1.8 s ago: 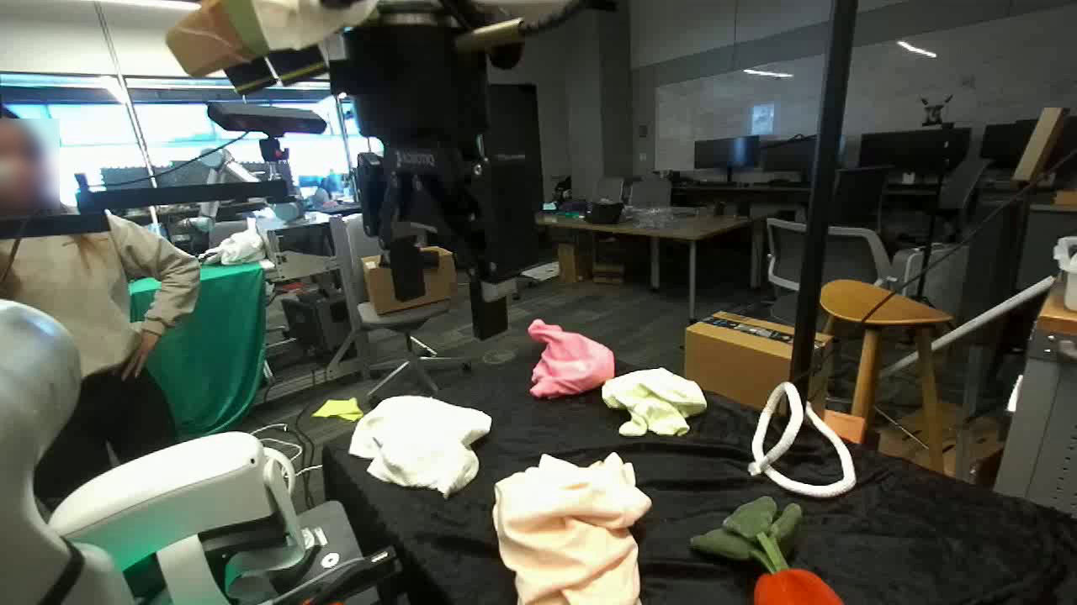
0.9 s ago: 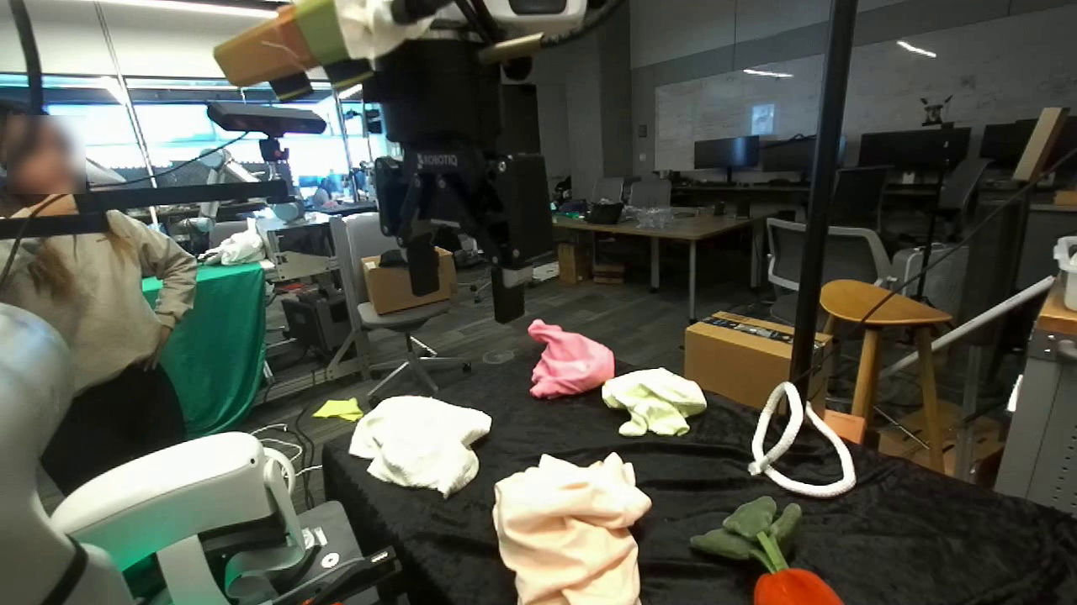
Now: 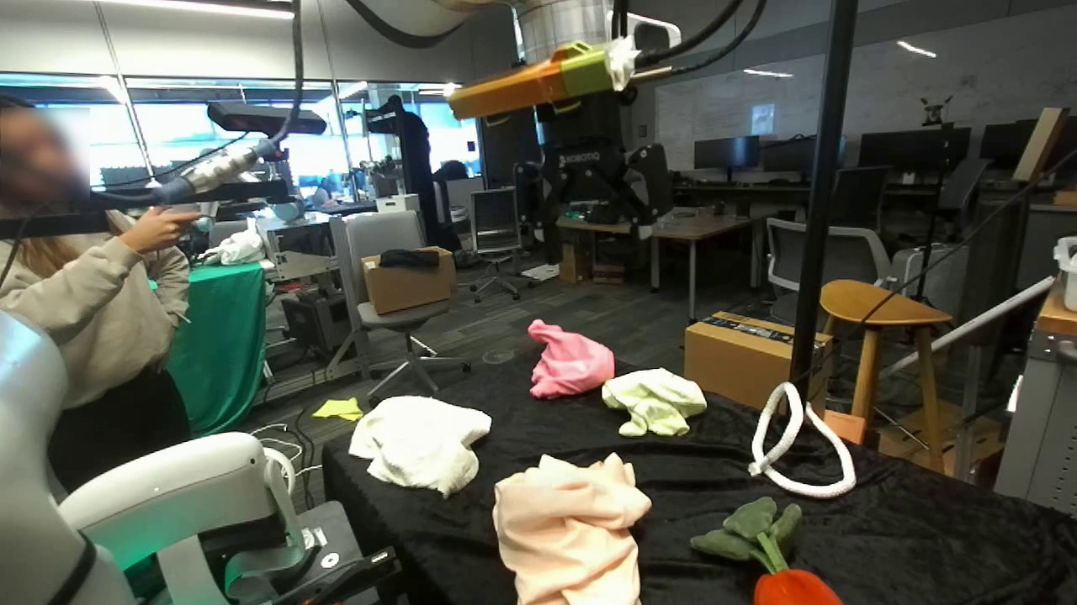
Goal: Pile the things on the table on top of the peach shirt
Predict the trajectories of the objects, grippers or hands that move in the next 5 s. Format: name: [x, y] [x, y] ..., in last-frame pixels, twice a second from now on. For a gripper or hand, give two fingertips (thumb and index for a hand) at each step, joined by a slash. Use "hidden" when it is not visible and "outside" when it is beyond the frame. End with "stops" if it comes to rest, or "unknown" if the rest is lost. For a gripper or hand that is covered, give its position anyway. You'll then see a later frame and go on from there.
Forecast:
hand on the left: [180, 208]/[200, 215] [207, 237]/[227, 241] [237, 269]/[254, 272] [248, 293]/[265, 296] [258, 317]/[276, 320] [267, 340]/[286, 343] [263, 345]/[282, 350] [258, 352]/[276, 356] [253, 347]/[272, 350] [241, 335]/[259, 340] [212, 309]/[231, 316]
hand on the right: [175, 329]/[170, 353] outside outside outside outside [165, 361]/[172, 378] [165, 363]/[172, 380] [165, 363]/[173, 380] [168, 362]/[176, 378] [169, 360]/[178, 380] [172, 364]/[183, 385]
gripper: [642, 262]/[563, 263] [697, 264]/[618, 267] [737, 288]/[663, 292] [742, 337]/[675, 336] [761, 374]/[699, 369] [796, 403]/[732, 395] [831, 410]/[764, 402] [839, 416]/[771, 408] [827, 425]/[795, 420] [817, 423]/[809, 422] [815, 421]/[807, 420]

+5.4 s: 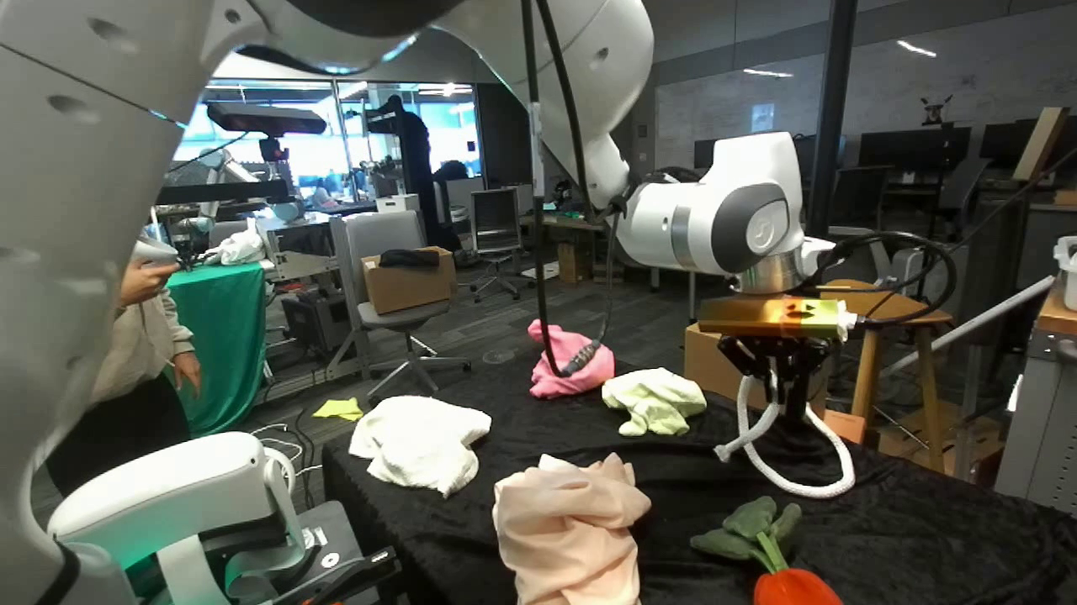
white rope: [788, 440] [755, 397] [712, 320] [670, 264] [634, 227] [586, 366] [559, 443] [555, 466] [564, 481] [570, 496] [570, 496]
hand on the left: [156, 259]/[178, 267] [95, 180]/[118, 186] [52, 113]/[77, 121] [49, 119]/[73, 128] [69, 166]/[91, 176] [94, 236]/[119, 244] [147, 265]/[172, 274] [172, 287]/[196, 295] [176, 291]/[201, 298] [159, 301]/[186, 308] [144, 334]/[172, 341]
hand on the right: [178, 376]/[197, 395] [182, 383]/[200, 400] [185, 388]/[201, 406] stops
gripper: [782, 400]/[774, 399] [742, 346]/[734, 346] [743, 235]/[732, 236] [710, 80]/[697, 84] [669, 72]/[656, 76] [626, 247]/[615, 248] [576, 369]/[566, 367] [574, 407]/[565, 406] [600, 427]/[592, 426] [654, 434]/[606, 425] [740, 467]/[658, 441]

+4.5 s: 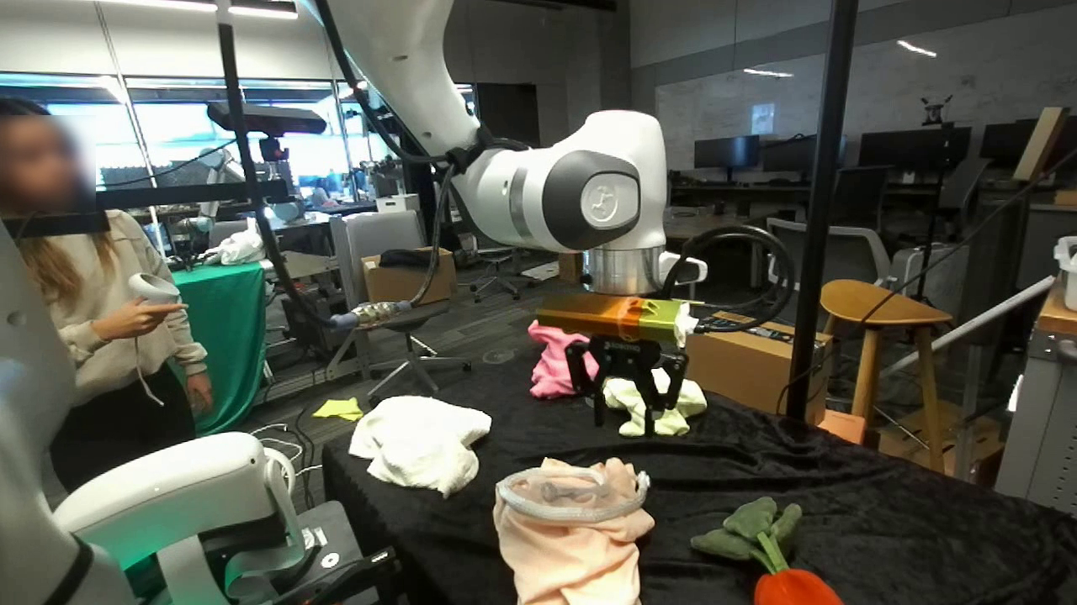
plush carrot: [776, 570] [776, 570] [776, 570] [776, 570] [776, 570] [778, 575] [778, 570] [776, 563] [716, 524] [651, 483] [615, 456]
hand on the left: [160, 299]/[187, 306] [145, 332]/[173, 339] [135, 358]/[164, 365] [129, 380]/[158, 387] [126, 392]/[153, 398] [121, 392]/[146, 399] [121, 362]/[147, 370] [123, 324]/[150, 332] [139, 313]/[165, 321] [157, 305]/[182, 312] [171, 298]/[195, 305]
gripper: [649, 434]/[604, 425] [735, 464]/[654, 439] [783, 515]/[696, 477] [826, 585]/[738, 532] outside/[754, 559] outside/[766, 585] outside/[793, 602] [801, 587]/[784, 576] [737, 501]/[722, 494] [645, 446]/[632, 443] [622, 451]/[606, 447]

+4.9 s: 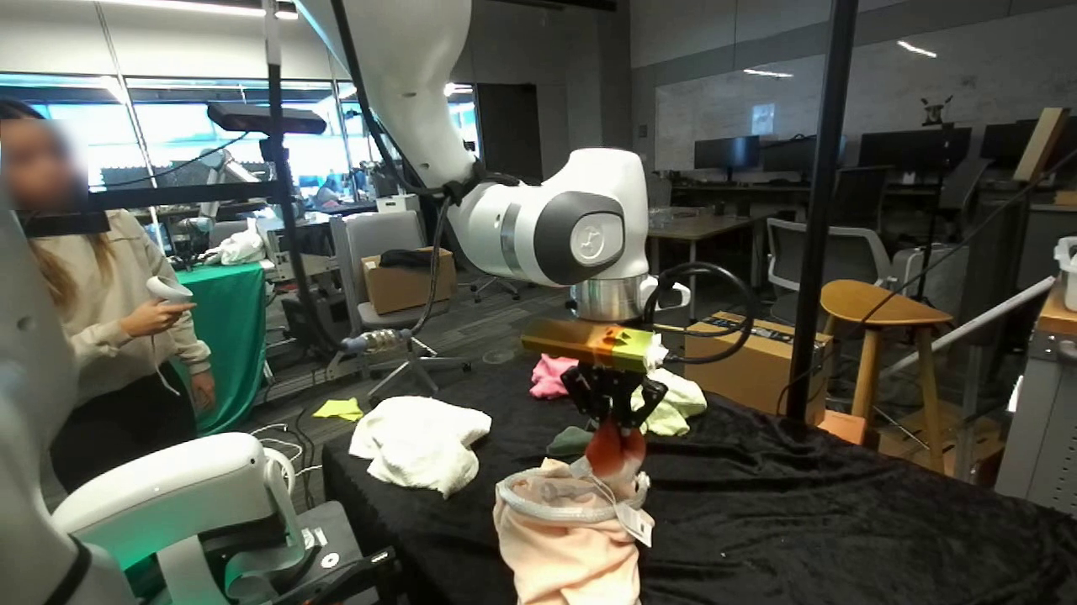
plush carrot: [604, 452] [644, 466] [678, 478] stops
hand on the left: [170, 299]/[194, 306] [173, 296]/[198, 303] [177, 293]/[204, 299] [199, 273]/[224, 279] [241, 235]/[261, 242] [260, 224]/[276, 232] [279, 227]/[296, 232] [291, 239]/[308, 244] [302, 258]/[318, 262] [304, 270]/[321, 273] [301, 279]/[319, 281]
hand on the right: [195, 397]/[209, 412] [193, 398]/[208, 413] [192, 398]/[207, 413] [188, 395]/[202, 410] [182, 395]/[192, 412] [195, 386]/[207, 401] [190, 378]/[200, 393] [185, 378]/[194, 395] outside [171, 380]/[180, 395] [171, 380]/[179, 396]
gripper: [621, 448]/[609, 444] [637, 456]/[593, 444] [651, 452]/[588, 434] [666, 435]/[601, 422] [660, 369]/[598, 369] [612, 301]/[556, 310] [572, 288]/[523, 298] [555, 294]/[511, 303] [559, 313]/[519, 320] [573, 330]/[534, 335] [586, 342]/[548, 342]

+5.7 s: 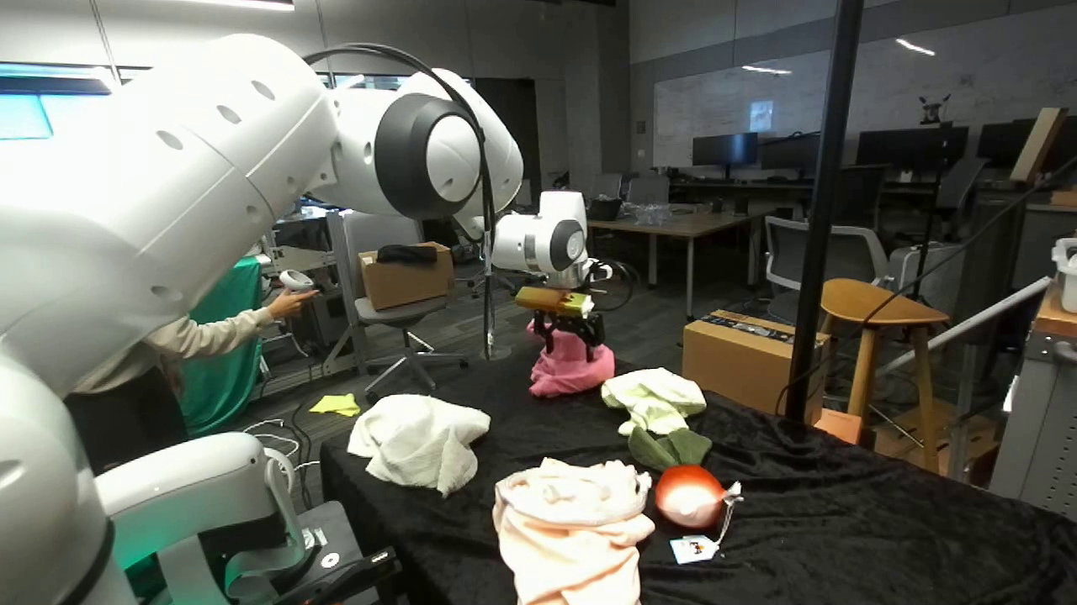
hand on the left: [298, 291]/[316, 292] [299, 282]/[317, 283] [301, 274]/[318, 274] [302, 276]/[320, 278] [302, 286]/[320, 289] [300, 293]/[319, 295] [299, 297]/[317, 299] [298, 301]/[314, 303] [293, 297]/[308, 304] [286, 278]/[301, 286] [264, 251]/[280, 257]
gripper: [590, 358]/[553, 351] [583, 354]/[546, 347] [584, 343]/[547, 344] [607, 332]/[569, 339] [617, 336]/[579, 343] [609, 351]/[570, 353] [590, 363]/[551, 358] [597, 368]/[557, 363] [599, 376]/[569, 373] [580, 379]/[575, 378] [573, 348]/[571, 348]

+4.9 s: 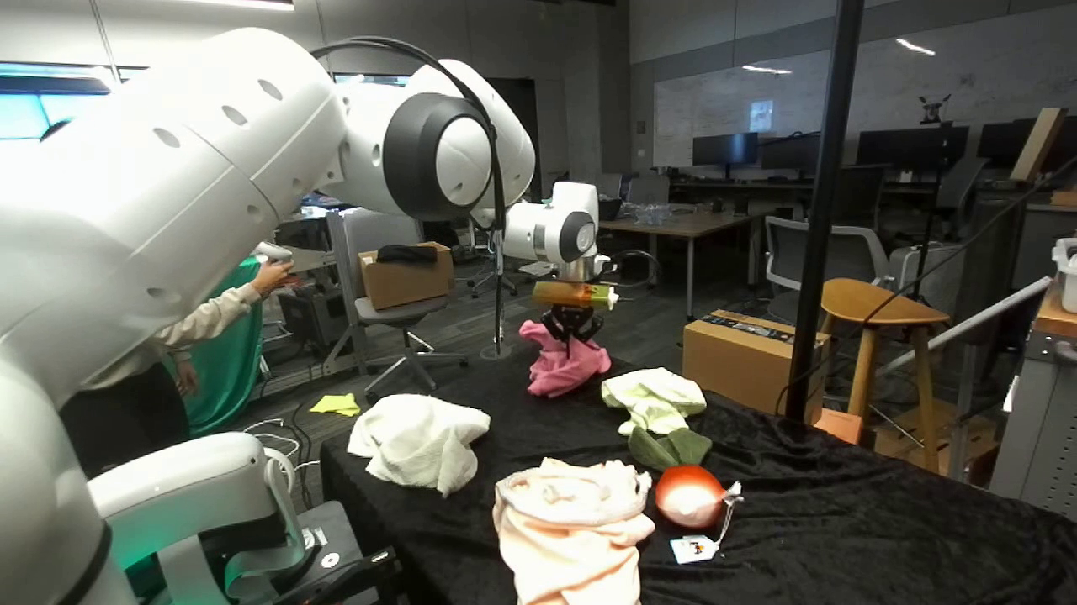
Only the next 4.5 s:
pink cloth: [565, 360] [586, 337] [608, 314] [612, 303] [656, 315] [686, 363] [681, 409] [682, 456] [688, 513] [688, 514]
hand on the left: [278, 259]/[293, 266] [227, 229]/[244, 235] [177, 198]/[195, 205] [116, 174]/[139, 181] [106, 194]/[129, 199] [119, 229]/[145, 236] [129, 236]/[161, 245] [142, 235]/[175, 245] [170, 230]/[197, 239] [220, 223]/[239, 232]
hand on the right: [180, 382]/[192, 397] [192, 380]/[205, 395] [204, 378]/[219, 393] [203, 386]/[217, 401] [203, 389]/[217, 404] [202, 390]/[216, 406] [198, 391]/[211, 407] [194, 392]/[208, 407] [191, 392]/[205, 409] [186, 393]/[198, 409]
gripper: [573, 356]/[572, 356] [574, 319]/[573, 319] [592, 270]/[590, 270] [604, 240]/[602, 240] [652, 201]/[650, 201] [669, 262]/[667, 262] [658, 321]/[655, 321] [670, 337]/[639, 332] [684, 328]/[609, 323] [660, 298]/[586, 297]

